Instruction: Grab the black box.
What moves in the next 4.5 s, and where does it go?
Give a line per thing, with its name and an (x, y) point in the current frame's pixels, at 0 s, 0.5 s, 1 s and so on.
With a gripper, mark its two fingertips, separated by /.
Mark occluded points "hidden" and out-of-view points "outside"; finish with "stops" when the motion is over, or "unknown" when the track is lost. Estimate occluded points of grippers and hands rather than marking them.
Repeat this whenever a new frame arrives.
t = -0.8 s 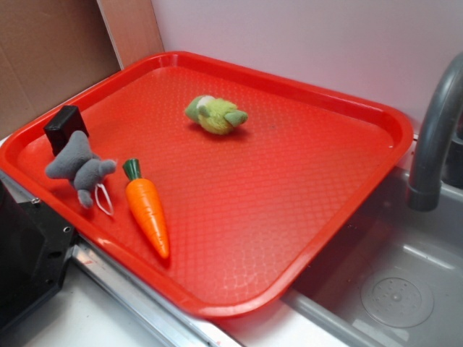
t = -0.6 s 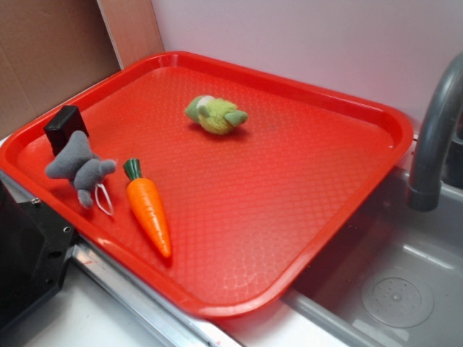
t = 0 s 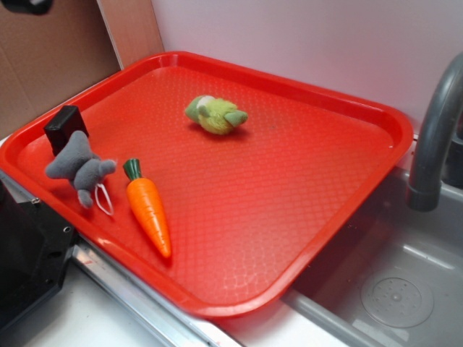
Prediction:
black box: (67, 131) (67, 131) (67, 131) (67, 131) (68, 132) (69, 132) (74, 134) (76, 134) (77, 91) (86, 49)
robot's right gripper: outside/(43, 14) (20, 76)/(69, 84) (32, 120)/(79, 130) (39, 131)/(84, 141) (29, 118)/(74, 124) (52, 128)/(96, 130) (76, 143)/(107, 147) (80, 142)/(109, 147) (78, 107)/(107, 116) (93, 54)/(119, 63)

